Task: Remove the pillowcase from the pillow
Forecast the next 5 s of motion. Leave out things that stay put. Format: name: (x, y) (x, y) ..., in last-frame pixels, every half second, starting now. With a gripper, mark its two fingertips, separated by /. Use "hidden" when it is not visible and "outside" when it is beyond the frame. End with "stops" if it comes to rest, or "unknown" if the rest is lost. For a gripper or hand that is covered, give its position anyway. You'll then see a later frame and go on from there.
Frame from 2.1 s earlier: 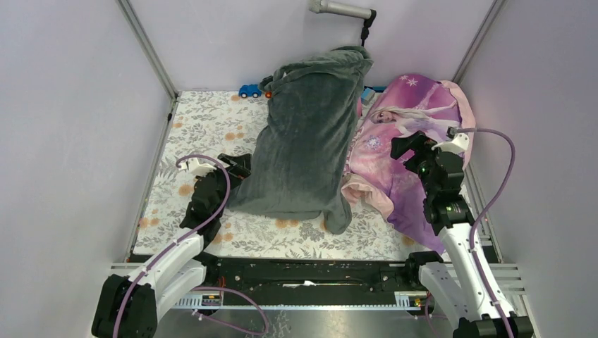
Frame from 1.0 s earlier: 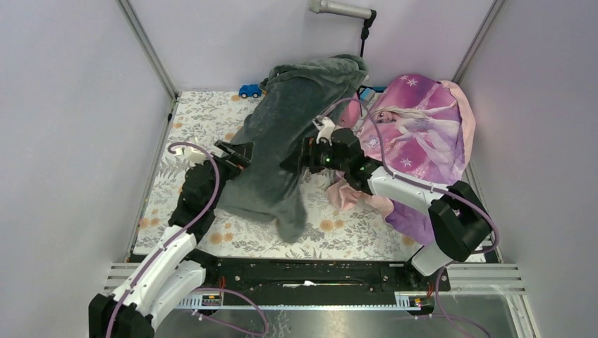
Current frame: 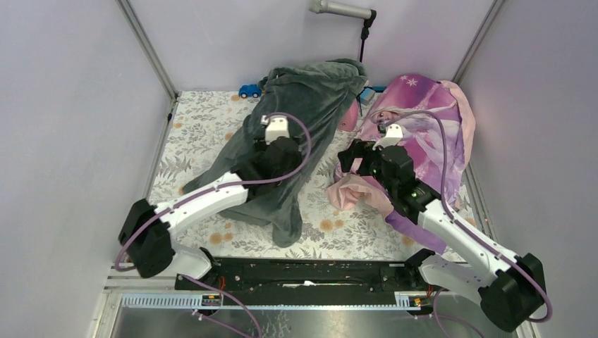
grey plush pillowcase: (280, 148) (260, 154) (260, 154) (257, 154) (252, 157) (248, 173) (247, 179) (241, 178) (230, 180) stops
white pillow: hidden hidden hidden (257, 154) (253, 153) hidden (245, 178) (238, 178) (225, 178) stops
pink wedge-shaped box: (347, 116) hidden hidden (350, 122) (342, 126) (340, 123) (338, 124) (338, 125) (337, 126) stops
robot's left gripper: (272, 153)/(293, 152) (233, 167)/(233, 167) (232, 170)/(232, 170) (233, 170)/(233, 170) (228, 169)/(228, 169) (189, 167)/(198, 156) (213, 148)/(237, 135) (275, 149)/(300, 147) (242, 167)/(258, 157) (237, 167)/(253, 156) (235, 167)/(251, 156)
robot's right gripper: (339, 153)/(364, 153) (326, 119)/(349, 122) (301, 97)/(323, 95) (296, 90)/(296, 90) (289, 91)/(289, 91) (273, 190)/(286, 181) (329, 141)/(353, 142) (347, 137)/(365, 148) (339, 138)/(353, 148) (334, 136)/(347, 148) (325, 145)/(345, 151)

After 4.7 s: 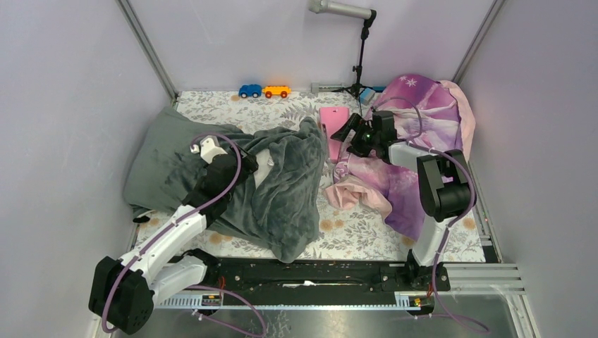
pink wedge-shaped box: (335, 130) (334, 129) (334, 114) (336, 106) stops
silver microphone: (341, 9) (341, 9) (340, 9) (332, 13) (328, 17) stops
robot's left gripper: (237, 167)/(253, 156) (234, 168)/(250, 156) (233, 168)/(249, 156) (235, 166)/(254, 156) (235, 161)/(259, 155) (252, 165)/(274, 163) (255, 170)/(259, 170) (241, 166)/(260, 164) (285, 163)/(305, 167) (280, 179)/(305, 185) (280, 184)/(286, 186)
robot's right gripper: (331, 138)/(346, 149) (325, 148)/(345, 152) (325, 130)/(341, 133) (324, 111)/(345, 114) (322, 118)/(347, 118) (281, 177)/(305, 169) (322, 197)/(326, 196) (321, 189)/(344, 185) (303, 183)/(325, 178) (319, 194)/(319, 194) (322, 192)/(322, 192)

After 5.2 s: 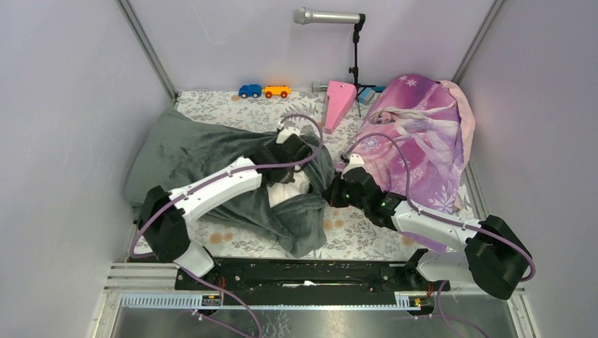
grey plush pillowcase: (230, 177) (227, 175) (227, 175) (227, 175) (226, 174) (224, 173) (219, 173) (218, 176) (217, 177) (216, 178) (234, 185)
white pillow: (226, 176) (223, 172) (223, 172) (223, 172) (223, 172) (222, 171) (215, 172) (216, 175) (220, 176) (223, 178) (252, 187)
robot's left gripper: (281, 174)/(281, 174) (271, 157)/(271, 157) (279, 161)/(279, 161) (279, 161)/(279, 161) (276, 152)/(276, 152) (267, 153)/(267, 153) (256, 156)/(256, 156) (264, 164)/(264, 164) (265, 169)/(265, 169) (269, 175)/(269, 175) (277, 168)/(277, 168)
robot's right gripper: (324, 194)/(324, 194) (313, 189)/(330, 186) (298, 196)/(316, 187) (280, 191)/(293, 184) (294, 226)/(305, 218) (290, 214)/(306, 207) (313, 191)/(334, 189) (287, 165)/(305, 158) (297, 151)/(315, 149) (311, 155)/(327, 156) (307, 158)/(323, 160)

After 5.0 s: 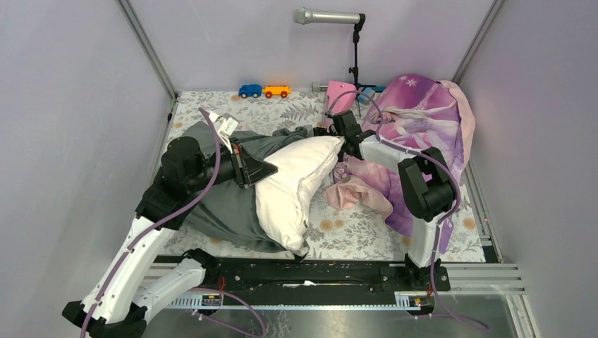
grey plush pillowcase: (235, 186) (237, 193) (237, 192) (236, 192) (241, 190) (251, 187) (262, 183) (269, 181) (264, 180) (260, 176) (252, 166)
white pillow: (254, 188) (257, 198) (257, 198) (254, 198) (267, 191) (287, 182) (290, 181) (290, 181) (289, 181) (287, 179) (286, 175)
robot's left gripper: (277, 167)/(277, 167) (300, 183)/(311, 191) (295, 173)/(315, 183) (293, 177)/(302, 180) (257, 170)/(261, 170) (217, 165)/(221, 163) (244, 167)/(258, 164) (300, 193)/(317, 197) (323, 219)/(342, 224) (306, 204)/(308, 204) (256, 190)/(257, 189)
robot's right gripper: (307, 158)/(323, 160) (321, 140)/(343, 146) (332, 140)/(354, 145) (317, 202)/(336, 201) (329, 181)/(329, 181) (371, 162)/(371, 162) (351, 163)/(355, 164) (342, 162)/(364, 167) (346, 182)/(367, 187) (353, 184)/(353, 184) (368, 174)/(368, 174)

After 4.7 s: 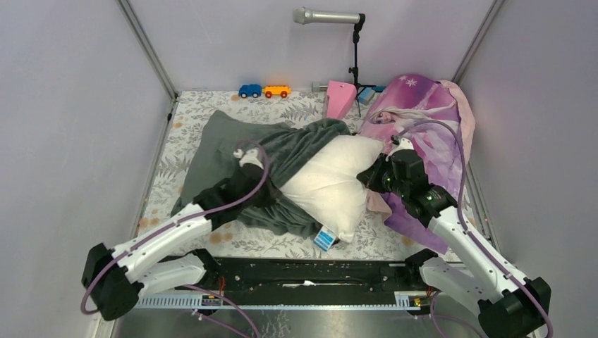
grey plush pillowcase: (254, 172) (251, 161) (250, 157) (250, 157) (250, 157) (252, 159) (256, 163) (259, 163) (256, 163) (249, 162) (254, 155)
white pillow: (287, 176) (286, 175) (286, 175) (286, 175) (287, 176) (293, 171) (302, 163) (300, 163) (291, 160) (288, 156) (297, 155)
robot's left gripper: (280, 194)/(280, 193) (252, 190)/(253, 190) (263, 196)/(264, 196) (262, 194)/(262, 194) (261, 194)/(262, 194) (259, 190)/(260, 190) (243, 178)/(243, 178) (244, 181)/(254, 175) (271, 201)/(287, 198) (280, 215)/(297, 211) (262, 187)/(262, 187)
robot's right gripper: (361, 176)/(361, 176) (359, 170)/(371, 173) (349, 160)/(371, 162) (302, 190)/(324, 175) (305, 218)/(323, 197) (316, 191)/(316, 191) (356, 157)/(356, 157) (341, 157)/(341, 157) (327, 144)/(327, 144) (326, 139)/(326, 139) (348, 137)/(348, 137)

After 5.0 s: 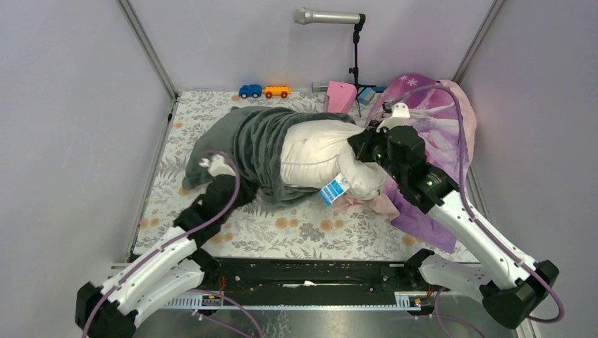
grey plush pillowcase: (255, 154) (273, 155) (275, 156) (270, 156) (260, 144) (231, 151) (222, 152) (222, 150) (230, 150) (228, 153) (221, 159)
white pillow: (299, 155) (312, 157) (314, 158) (311, 158) (305, 153) (286, 166) (283, 169) (285, 168) (287, 168) (288, 172) (293, 183)
robot's left gripper: (258, 184)/(258, 184) (226, 161)/(237, 156) (283, 198)/(301, 198) (294, 201)/(311, 197) (281, 185)/(281, 185) (228, 166)/(228, 166) (247, 161)/(247, 161) (259, 156)/(259, 156) (252, 154)/(252, 154) (221, 150)/(221, 150) (225, 136)/(231, 135)
robot's right gripper: (351, 137)/(351, 137) (363, 137)/(363, 137) (354, 139)/(354, 139) (351, 140)/(351, 140) (354, 141)/(354, 141) (356, 144)/(356, 144) (332, 149)/(359, 146) (297, 154)/(320, 136) (295, 163)/(298, 161) (333, 151)/(333, 151) (317, 154)/(317, 154)

